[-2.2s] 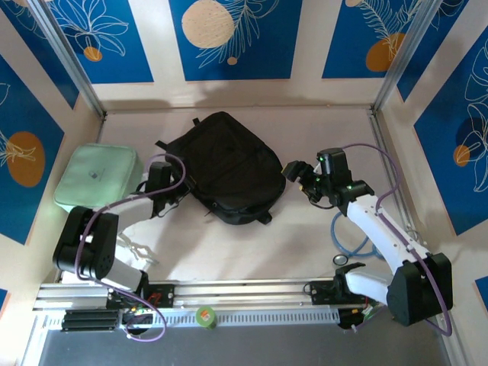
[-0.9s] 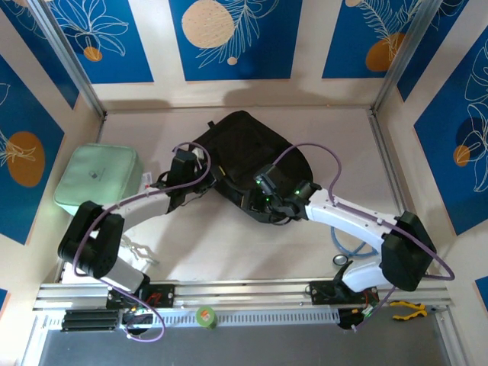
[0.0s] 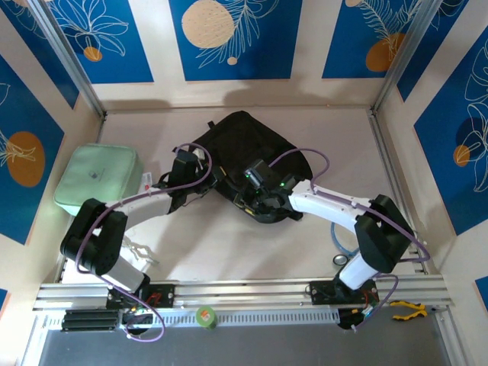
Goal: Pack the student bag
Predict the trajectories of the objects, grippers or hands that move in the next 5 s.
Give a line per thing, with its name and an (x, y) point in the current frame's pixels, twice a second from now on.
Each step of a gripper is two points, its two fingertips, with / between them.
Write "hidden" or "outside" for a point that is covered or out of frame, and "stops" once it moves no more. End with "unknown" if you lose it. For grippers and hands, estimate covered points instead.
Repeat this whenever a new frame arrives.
black backpack: (252, 167) (252, 167) (253, 166) (254, 165) (255, 160) (246, 159) (242, 159) (241, 159) (242, 159) (244, 158) (246, 156)
left gripper: (224, 175)/(222, 178) (224, 175)/(222, 178) (223, 175)/(220, 178) (222, 176)/(220, 179) (223, 165)/(220, 169) (200, 154)/(198, 160) (214, 174)/(205, 188) (220, 185)/(212, 197) (217, 188)/(215, 191) (218, 184)/(215, 188) (218, 181)/(216, 185)
right gripper: (235, 202)/(249, 213) (241, 204)/(245, 209) (259, 206)/(262, 210) (274, 213)/(278, 217) (271, 210)/(274, 213) (238, 194)/(240, 198) (225, 193)/(227, 197) (224, 197)/(226, 201) (234, 204)/(237, 208) (248, 204)/(251, 208) (262, 204)/(264, 208)

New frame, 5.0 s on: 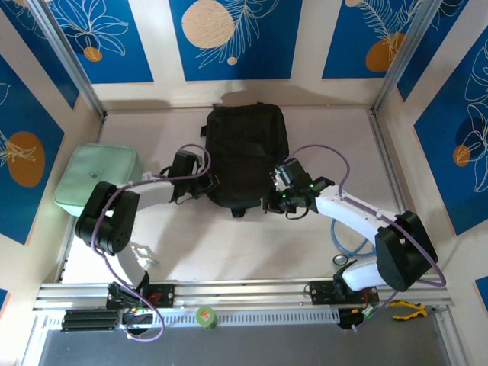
black backpack: (246, 156) (240, 156) (239, 156) (240, 159) (240, 161) (243, 166) (248, 173) (253, 180) stops
left gripper: (218, 181)/(216, 185) (196, 169)/(194, 177) (214, 186)/(202, 205) (214, 191)/(205, 205) (212, 196)/(208, 202) (219, 191)/(216, 196) (233, 179)/(229, 187) (247, 166)/(242, 177) (258, 162)/(254, 172) (268, 161)/(265, 170) (277, 160)/(274, 167)
right gripper: (262, 204)/(264, 208) (227, 199)/(229, 204) (218, 203)/(220, 207) (236, 197)/(238, 201) (255, 192)/(258, 195) (271, 186)/(276, 191) (283, 180)/(292, 188) (294, 175)/(309, 186) (297, 171)/(313, 184) (295, 168)/(312, 182) (294, 165)/(312, 181)

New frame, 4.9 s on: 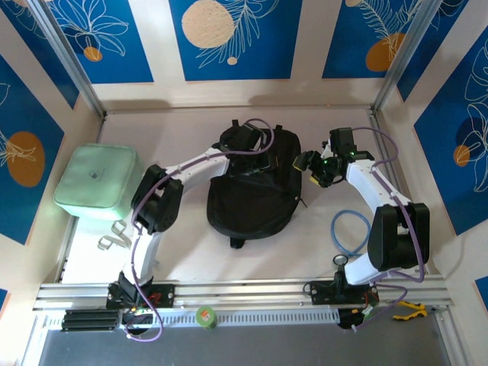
small clear plastic case with label: hidden hidden hidden (149, 188) (149, 188) (149, 188) (149, 187) (150, 186) (151, 186) (151, 184) (198, 168)
left gripper: (277, 160)/(274, 167) (266, 160)/(264, 167) (256, 160)/(254, 166) (231, 159)/(228, 166) (205, 170)/(192, 179) (178, 187)/(149, 197) (170, 190)/(143, 199) (166, 189)/(147, 196) (162, 189)/(151, 193) (161, 188)/(153, 191) (205, 177)/(201, 182)
right gripper: (294, 165)/(312, 181) (294, 174)/(305, 184) (294, 183)/(298, 188) (295, 172)/(298, 175) (288, 169)/(295, 177) (279, 168)/(291, 181) (277, 169)/(291, 183) (277, 170)/(292, 183) (276, 171)/(291, 183) (275, 172)/(290, 183) (268, 168)/(285, 181)

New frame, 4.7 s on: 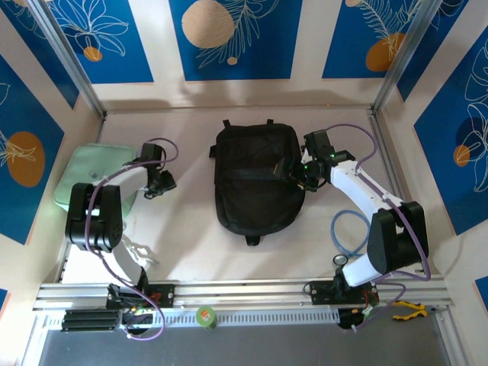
black backpack: (258, 179) (258, 179) (258, 179) (258, 179) (258, 179) (265, 180) (277, 182) stops
small clear plastic case with label: (152, 184) (224, 159) (236, 164) (248, 168) (265, 170) (286, 174) (299, 183) (303, 189) stops
left gripper: (161, 188)/(153, 191) (229, 171)/(227, 177) (239, 177)/(236, 182) (251, 184)/(246, 187) (250, 193)/(245, 196) (253, 209)/(247, 212) (280, 221)/(268, 224) (276, 199)/(255, 206) (270, 179)/(252, 189) (276, 185)/(259, 192) (271, 185)/(264, 188)
right gripper: (274, 172)/(290, 183) (265, 165)/(282, 179) (262, 165)/(275, 175) (259, 164)/(267, 171) (268, 163)/(273, 168) (289, 167)/(293, 171) (300, 176)/(304, 181) (305, 181)/(309, 186) (304, 185)/(308, 189) stops

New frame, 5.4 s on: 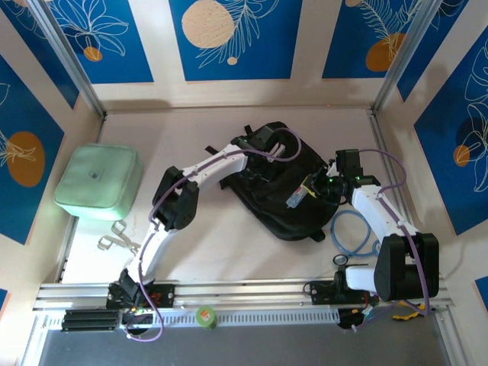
small clear plastic case with label: (301, 192) (297, 187) (292, 181) (287, 175) (282, 176) (278, 176) (274, 177) (270, 179) (265, 181) hidden hidden
left gripper: (266, 181)/(262, 184) (267, 178)/(264, 181) (269, 175)/(266, 179) (271, 172)/(268, 176) (270, 171)/(268, 175) (269, 170)/(267, 175) (265, 168)/(263, 172) (259, 163)/(256, 169) (253, 159)/(250, 165) (218, 175)/(216, 181) (204, 184)/(201, 191)
right gripper: (302, 185)/(306, 189) (299, 181)/(302, 185) (295, 176)/(298, 181) (291, 172)/(294, 176) (291, 170)/(295, 176) (291, 169)/(296, 175) (288, 170)/(293, 176) (284, 172)/(289, 178) (281, 174)/(285, 179) (249, 183)/(252, 188) (239, 193)/(253, 204)

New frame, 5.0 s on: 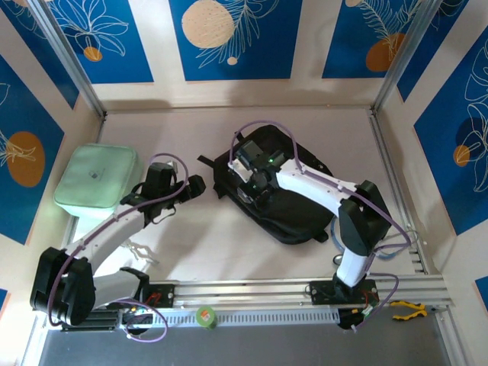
black backpack: (278, 185) (278, 185) (278, 185) (278, 185) (278, 185) (278, 185) (280, 185) (280, 185) (268, 171) (266, 167) (264, 164)
left gripper: (204, 184)/(201, 191) (206, 185)/(203, 191) (210, 190)/(206, 197) (226, 186)/(220, 197) (248, 184)/(236, 197) (249, 188)/(241, 195) (249, 188)/(246, 191) (248, 188)/(246, 192) (234, 158)/(231, 163) (208, 169)/(191, 176) (182, 180)/(150, 188)
right gripper: (239, 193)/(253, 204) (239, 194)/(254, 204) (241, 190)/(255, 203) (243, 185)/(257, 197) (255, 185)/(260, 192) (259, 186)/(264, 193) (281, 167)/(284, 171) (284, 156)/(287, 160) (279, 146)/(283, 151) (297, 158)/(316, 165) (316, 169)/(350, 179)

